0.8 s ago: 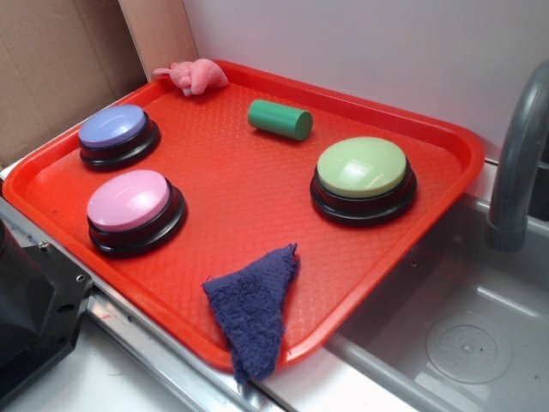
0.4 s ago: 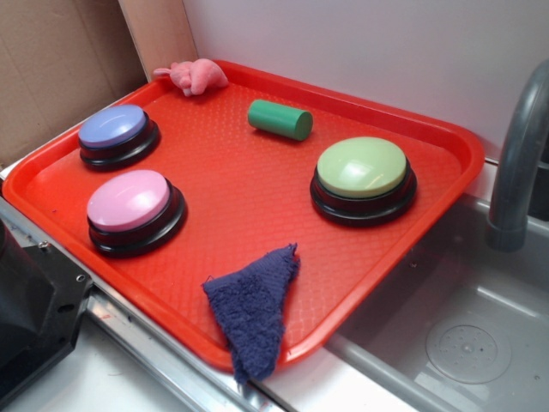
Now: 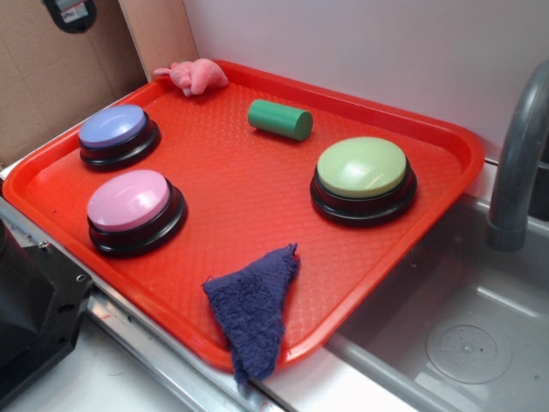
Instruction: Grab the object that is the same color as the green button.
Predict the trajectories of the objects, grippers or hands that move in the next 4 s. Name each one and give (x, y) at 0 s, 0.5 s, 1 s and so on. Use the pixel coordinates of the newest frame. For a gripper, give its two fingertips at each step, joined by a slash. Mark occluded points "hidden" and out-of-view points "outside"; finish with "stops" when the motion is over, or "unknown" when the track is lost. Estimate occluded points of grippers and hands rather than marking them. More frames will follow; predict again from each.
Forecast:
green cylinder: (280, 119) (280, 119) (280, 119) (280, 119) (280, 119) (280, 119) (281, 119) (272, 118) (242, 114)
robot's right gripper: outside/(80, 14) outside/(174, 42) (236, 43)/(223, 97) (257, 65)/(247, 115) (284, 80)/(267, 127) (292, 96)/(275, 141) (286, 101)/(274, 140) (284, 108)/(277, 137) (205, 69)/(210, 97)

